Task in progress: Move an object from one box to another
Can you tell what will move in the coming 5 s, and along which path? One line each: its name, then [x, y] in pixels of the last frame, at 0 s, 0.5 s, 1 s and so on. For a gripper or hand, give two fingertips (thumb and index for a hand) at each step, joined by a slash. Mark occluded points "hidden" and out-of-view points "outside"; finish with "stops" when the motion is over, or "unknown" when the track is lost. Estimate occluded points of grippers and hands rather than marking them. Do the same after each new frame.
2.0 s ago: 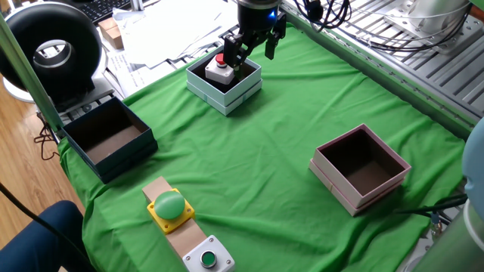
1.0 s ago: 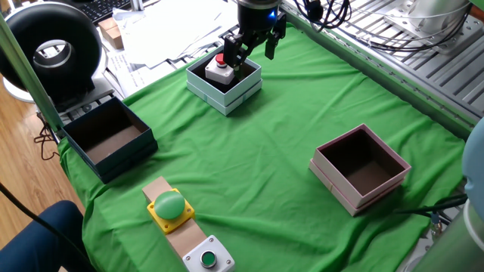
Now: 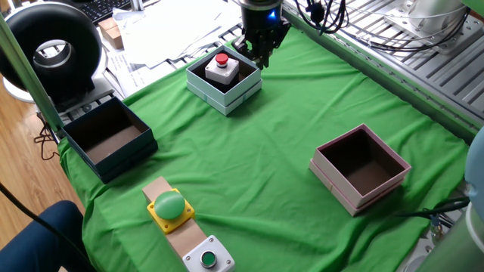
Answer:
grey switch box with red button: [222, 71] [222, 71] [222, 71] [222, 71] [222, 71] [222, 71] [222, 71] [222, 71] [223, 71] [225, 68] [236, 63]
hand on the left: outside outside outside outside outside outside outside [70, 253]/[80, 249] [93, 219]/[105, 221] [113, 200]/[121, 198] [111, 198]/[120, 198]
hand on the right: outside outside outside outside outside outside outside outside [125, 263]/[139, 265] [146, 255]/[156, 261] [178, 244]/[190, 252]
gripper: [263, 66]/[263, 66] [260, 65]/[261, 65] [248, 63]/[257, 56] [232, 62]/[248, 44] [224, 63]/[240, 41] [213, 65]/[228, 43] [209, 68]/[222, 46] [213, 73]/[225, 52] [217, 76]/[226, 59] [223, 71]/[223, 71] [229, 57]/[229, 56]

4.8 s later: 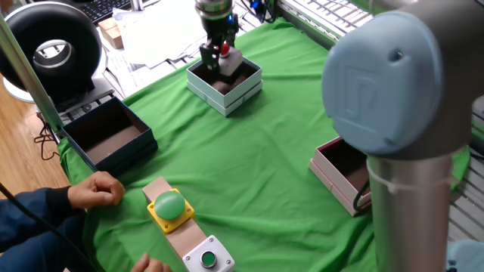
grey switch box with red button: [228, 62] [249, 66] [270, 70] [285, 73] [298, 82] [286, 92] [275, 103] [274, 105] [275, 103] [286, 121] [289, 127]
pink open box: [360, 169] [360, 169] [360, 169] [347, 164] [283, 135] stops
hand on the left: [111, 199]/[120, 198] [112, 198]/[121, 197] [112, 198]/[121, 196] [113, 197]/[122, 196] [113, 197]/[123, 197] [117, 198]/[125, 198] [119, 203]/[126, 200] stops
hand on the right: [145, 255]/[156, 261] [228, 226]/[241, 239] [311, 197]/[326, 217] [349, 175]/[364, 196] [290, 150]/[300, 160] [274, 219]/[281, 221] [263, 257]/[268, 253] [261, 260]/[266, 256] [261, 260]/[266, 255] [257, 245]/[273, 240] [260, 208]/[272, 203]
gripper: [224, 63]/[225, 63] [240, 53]/[240, 52] [267, 60]/[267, 60] [282, 72]/[282, 72] [294, 79]/[294, 79] [283, 91]/[283, 90] [273, 100]/[273, 100] [267, 107]/[275, 99] [267, 107]/[279, 92] [268, 106]/[282, 86] [271, 104]/[276, 99]

